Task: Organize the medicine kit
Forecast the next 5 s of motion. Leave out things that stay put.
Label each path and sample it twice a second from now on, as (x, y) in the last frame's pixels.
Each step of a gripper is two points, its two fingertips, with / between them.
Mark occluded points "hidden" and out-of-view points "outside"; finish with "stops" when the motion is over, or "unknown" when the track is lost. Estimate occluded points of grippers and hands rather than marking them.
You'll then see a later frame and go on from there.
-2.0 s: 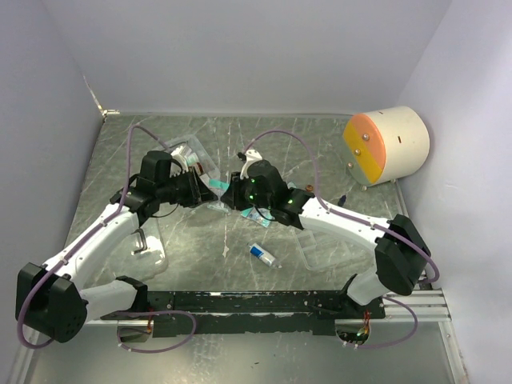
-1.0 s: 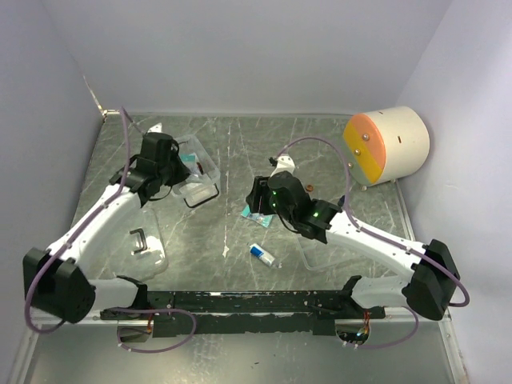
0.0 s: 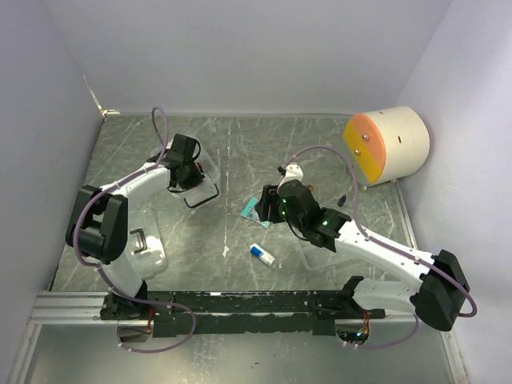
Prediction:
clear packet with teal header: (257, 213) (257, 213) (257, 213) (257, 213) (257, 213) (257, 213) (258, 212) (252, 198) (245, 185) (239, 181) (235, 180)
robot's left gripper: (198, 184)/(200, 183) (189, 186)/(197, 182) (185, 171)/(195, 168) (191, 181)/(208, 180) (189, 194)/(209, 193) (191, 199)/(210, 197) (188, 198)/(209, 197) (198, 203)/(215, 203) (208, 189)/(222, 187) (225, 187)/(237, 187) (230, 190)/(239, 188)
robot's right gripper: (257, 206)/(270, 205) (256, 207)/(270, 206) (260, 213)/(273, 213) (270, 217)/(282, 219) (266, 213)/(277, 215) (267, 211)/(274, 212) (271, 213)/(274, 213) (264, 201)/(266, 202) (255, 189)/(257, 190) (248, 186)/(249, 188) (245, 187)/(246, 189)

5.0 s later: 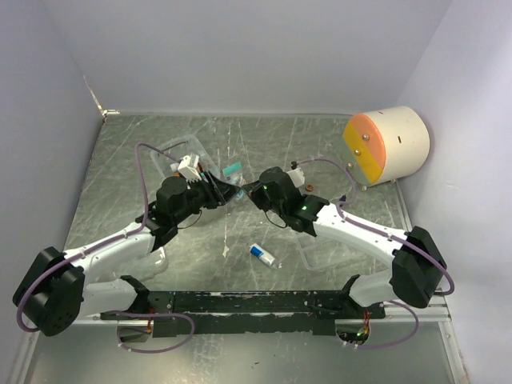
clear packet with teal header: (235, 180) (234, 178) (212, 163) (176, 167) (191, 169) (196, 171) (198, 175) stops
robot's left gripper: (231, 189)/(239, 188) (234, 183)/(236, 183) (213, 169)/(215, 169) (180, 174)/(182, 174) (195, 184)/(197, 183) (204, 182)/(206, 181) (203, 183)/(209, 181) (193, 186)/(201, 183) (185, 176)/(195, 173) (163, 167)/(185, 168) (159, 201)/(182, 202)
robot's right gripper: (244, 187)/(246, 189) (241, 183)/(252, 195) (262, 179)/(277, 185) (268, 192)/(283, 197) (268, 195)/(282, 201) (269, 194)/(283, 200) (269, 194)/(284, 200) (268, 195)/(282, 201) (269, 198)/(285, 202) (268, 222)/(285, 223) (276, 231)/(293, 229)

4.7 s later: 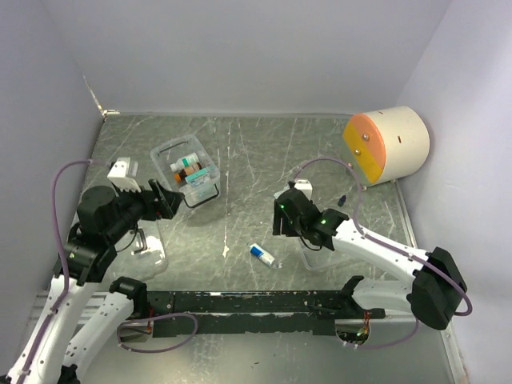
blue and white bandage roll: (264, 255) (264, 255) (264, 255) (263, 255) (257, 247) (227, 224) (210, 213) hidden hidden (174, 173) (172, 177)
robot's left gripper: (159, 192)/(182, 193) (159, 200)/(182, 202) (160, 201)/(184, 201) (162, 200)/(185, 200) (166, 200)/(188, 201) (194, 218)/(208, 214) (205, 212)/(209, 210) (188, 181)/(193, 179) (171, 170)/(177, 167) (168, 172)/(174, 170) (163, 169)/(170, 165)
robot's right gripper: (275, 226)/(293, 226) (266, 241)/(283, 236) (262, 261)/(277, 253) (266, 264)/(276, 258) (261, 256)/(266, 253) (226, 233)/(231, 231) (207, 228)/(212, 226) (209, 219)/(221, 216) (233, 222)/(246, 220) (247, 233)/(259, 231) (251, 235)/(262, 233)

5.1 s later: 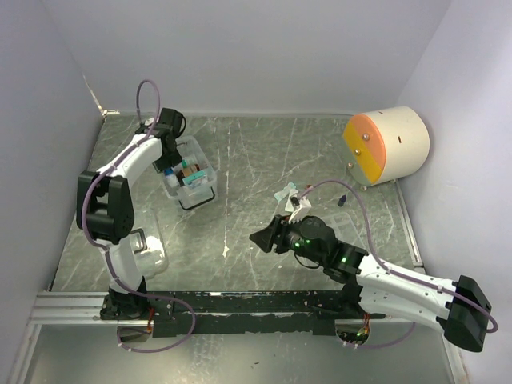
blue and white bandage roll: (171, 178) (169, 187) (169, 189) (169, 190) (169, 189) (168, 186) (167, 183) hidden (167, 183) stops
robot's left gripper: (161, 171)/(172, 166) (161, 168)/(167, 166) (170, 174)/(176, 172) (173, 186)/(174, 186) (168, 185)/(168, 185) (168, 179)/(168, 179) (167, 161)/(178, 159) (163, 183)/(186, 184) (161, 195)/(183, 196) (164, 197)/(186, 199) (166, 198)/(187, 199)
robot's right gripper: (251, 235)/(262, 233) (250, 236)/(261, 234) (256, 233)/(269, 232) (254, 231)/(267, 231) (253, 229)/(266, 229) (257, 228)/(270, 228) (278, 217)/(295, 220) (304, 209)/(328, 220) (307, 218)/(325, 227) (309, 231)/(321, 235) (300, 236)/(307, 239)

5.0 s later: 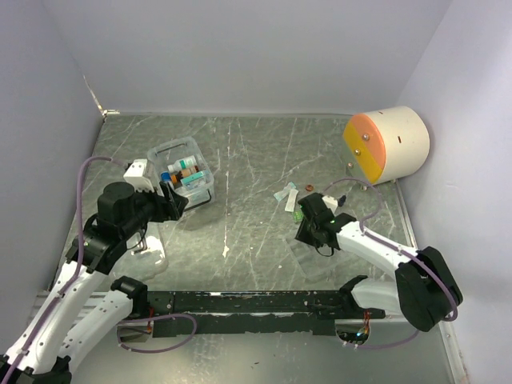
clear divided tray: (323, 250) (288, 250) (256, 241) (250, 240) (247, 239) stops
robot's right gripper: (298, 237)/(305, 240) (266, 235)/(273, 239) (225, 220)/(237, 225) (269, 198)/(295, 203) (286, 214)/(313, 215) (287, 215)/(311, 216) (290, 213)/(308, 216) (296, 220)/(306, 221) (272, 219)/(282, 217) (248, 232)/(257, 226) (241, 236)/(249, 231)

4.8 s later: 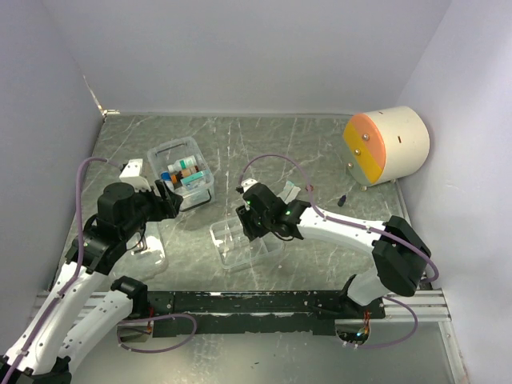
white adhesive bandage strip: (292, 196) (292, 196) (292, 196) (292, 196) hidden (292, 196) (292, 196) (292, 196) (292, 195) (297, 193) (288, 215)
robot's left gripper: (161, 197)/(181, 197) (160, 197)/(181, 197) (160, 197)/(181, 197) (160, 197)/(181, 197) (158, 200)/(180, 199) (150, 204)/(175, 203) (148, 203)/(173, 203) (148, 203)/(172, 203) (148, 203)/(172, 202) (144, 203)/(168, 202) (139, 203)/(163, 201)
robot's right gripper: (245, 233)/(253, 227) (232, 247)/(241, 245) (235, 247)/(248, 249) (239, 242)/(256, 243) (252, 214)/(267, 215) (296, 195)/(308, 199) (292, 195)/(301, 199) (293, 194)/(300, 197) (293, 193)/(296, 194) (300, 187)/(300, 187) (288, 212)/(288, 212)

